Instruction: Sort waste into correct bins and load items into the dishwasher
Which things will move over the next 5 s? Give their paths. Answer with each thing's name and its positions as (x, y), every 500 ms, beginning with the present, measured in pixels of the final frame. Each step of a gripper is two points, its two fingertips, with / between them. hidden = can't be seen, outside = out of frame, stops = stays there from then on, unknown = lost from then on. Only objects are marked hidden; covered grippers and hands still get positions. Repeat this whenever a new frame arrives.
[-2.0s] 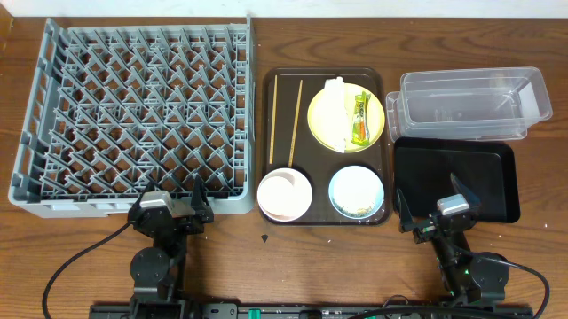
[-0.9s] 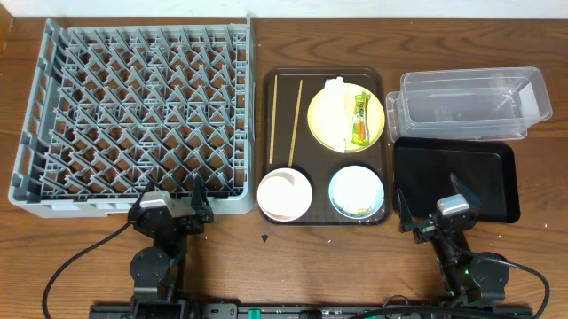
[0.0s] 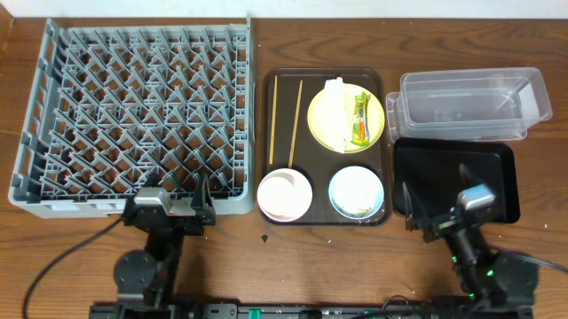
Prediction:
white paper napkin: (335, 114) (335, 114) (335, 114) (335, 116) (351, 103) (447, 103) (448, 112) stops
green and orange snack wrapper: (360, 119) (360, 119) (360, 119) (360, 119) (360, 119) (360, 119) (360, 119) (360, 119) (372, 95) (439, 86) (437, 98)
robot's left gripper: (159, 166)/(207, 171) (166, 132)/(216, 137) (171, 133)/(220, 137) stops
robot's right gripper: (407, 183)/(458, 167) (404, 111)/(452, 100) (338, 115)/(380, 109) (326, 118)/(344, 115) (355, 109)/(355, 109) (459, 84)/(467, 94) (376, 73)/(400, 79) (349, 117)/(370, 116) (361, 104)/(361, 104) (447, 80)/(458, 91) (427, 68)/(451, 80)

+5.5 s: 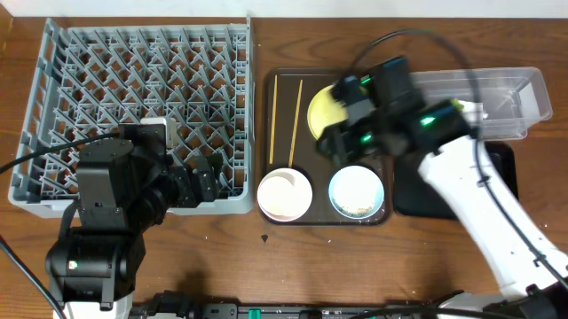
white cup: (280, 193) (282, 194) (296, 174) (298, 140) (281, 163) (279, 165) (262, 164) (247, 154) (221, 157) (188, 169) (154, 182)
robot's left gripper: (178, 141)/(225, 146) (180, 152)/(226, 156) (188, 147)/(232, 152) (246, 140)/(271, 156) (266, 153)/(275, 176) (269, 160)/(273, 185) (271, 167)/(273, 189) (264, 153)/(273, 170) (168, 169)/(197, 158) (123, 172)/(147, 152) (130, 172)/(162, 146)
robot's right gripper: (318, 146)/(338, 138) (285, 193)/(299, 183) (312, 165)/(312, 165) (309, 124)/(309, 124) (288, 142)/(288, 142) (282, 140)/(282, 140) (272, 144)/(272, 143) (277, 151)/(288, 113) (303, 154)/(329, 133) stops

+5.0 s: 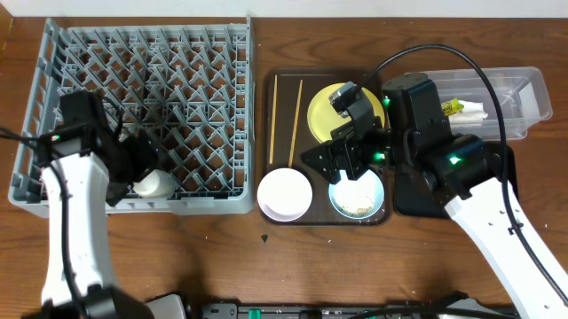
light blue bowl: (356, 191) (356, 191) (357, 191) (367, 185) (392, 170) (416, 154) (430, 149) (430, 154) (430, 159) stops
rice food scraps: (357, 195) (357, 195) (358, 194) (360, 192) hidden hidden hidden hidden (438, 186) stops
robot's left gripper: (129, 170)/(162, 144) (168, 140)/(210, 137) (172, 146)/(215, 146) stops
robot's right gripper: (303, 157)/(332, 136) (322, 177)/(350, 171) (329, 188)/(340, 187) (337, 190)/(337, 190) (343, 174)/(343, 174) (405, 144)/(405, 144) (425, 143)/(425, 143) (427, 149)/(427, 149) (426, 149)/(426, 149) stops

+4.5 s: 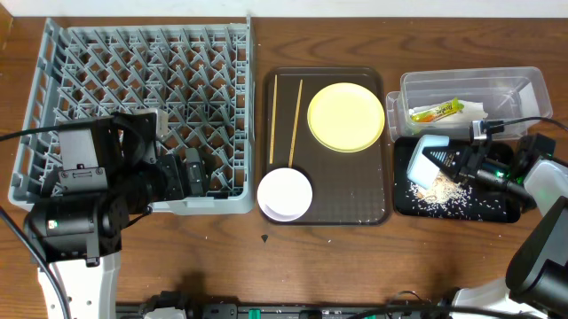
light blue bowl: (428, 160) (427, 160) (412, 166) (396, 174) (379, 182) (360, 190) stops
wooden chopstick: (296, 123) (296, 123) (296, 123) (296, 123) (296, 123) (296, 123) (296, 123) (296, 123) (296, 123) (299, 125) (278, 103)
robot's left gripper: (170, 147)/(217, 147) (170, 147)/(217, 147) (170, 147)/(217, 147) (170, 147)/(217, 147) (170, 147)/(217, 147) (170, 147)/(217, 147) (214, 131)/(260, 137) (281, 104)/(313, 113) (294, 117)/(308, 121) (307, 124)/(308, 125) (289, 93)/(291, 93)
robot's right gripper: (425, 151)/(425, 151) (425, 152)/(425, 152) (428, 147)/(428, 147) (399, 162)/(399, 162) (335, 194)/(335, 194) (324, 200)/(346, 191) (367, 138)/(401, 141) (400, 147)/(430, 159) stops

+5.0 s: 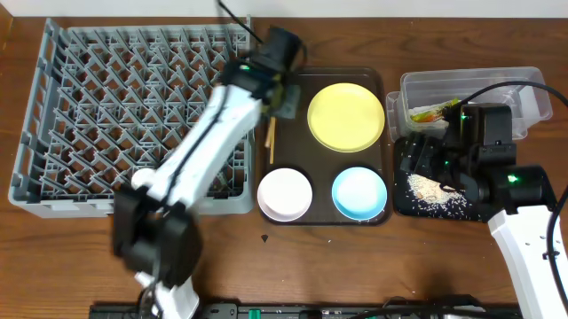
wooden chopstick: (276, 102) (242, 105) (242, 135) (242, 139) hidden hidden hidden (242, 139) stops
wooden chopstick: (273, 119) (273, 119) (273, 119) (273, 119) (273, 119) (282, 121) (288, 121) (271, 114) (235, 122) (234, 128) (233, 133)
robot's left gripper: (285, 89)/(287, 89) (237, 99)/(239, 100) (239, 99)/(255, 100) (290, 92)/(302, 96) (279, 108)/(290, 111) (292, 116)/(301, 118) (298, 119)/(299, 120) (276, 81)/(278, 82) (242, 113)/(245, 113) (247, 109)/(256, 109) (260, 109)/(278, 112)
robot's right gripper: (398, 148)/(430, 159) (398, 147)/(430, 159) (398, 147)/(430, 159) (398, 147)/(430, 159) (398, 147)/(430, 159) (398, 147)/(430, 159) (398, 147)/(430, 158) (398, 148)/(429, 159) (398, 148)/(429, 160) (398, 150)/(429, 162) (373, 168)/(402, 167)

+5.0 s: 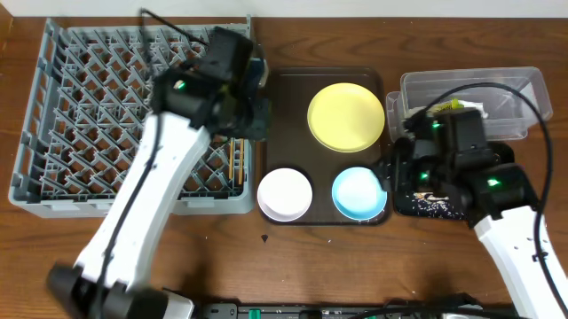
light blue bowl: (359, 193) (359, 193) (359, 193) (355, 188) (352, 183) hidden (164, 104) (182, 112) (194, 119) stops
pale pink bowl: (285, 195) (285, 195) (285, 195) (285, 195) (285, 195) (285, 195) (285, 195) (285, 195) (285, 195) (303, 196) (333, 198)
robot's left gripper: (260, 109)/(278, 112) (235, 107)/(264, 115) (325, 149)/(346, 160) (345, 179)/(355, 185) (335, 152)/(337, 152) (187, 89)/(189, 89) (160, 88)/(162, 88) (184, 88)/(195, 93) (227, 96)/(254, 109) (297, 176)/(299, 176) (352, 202)/(361, 206)
robot's right gripper: (373, 168)/(402, 167) (353, 166)/(380, 164) (437, 146)/(471, 162) (436, 148)/(470, 164) stops

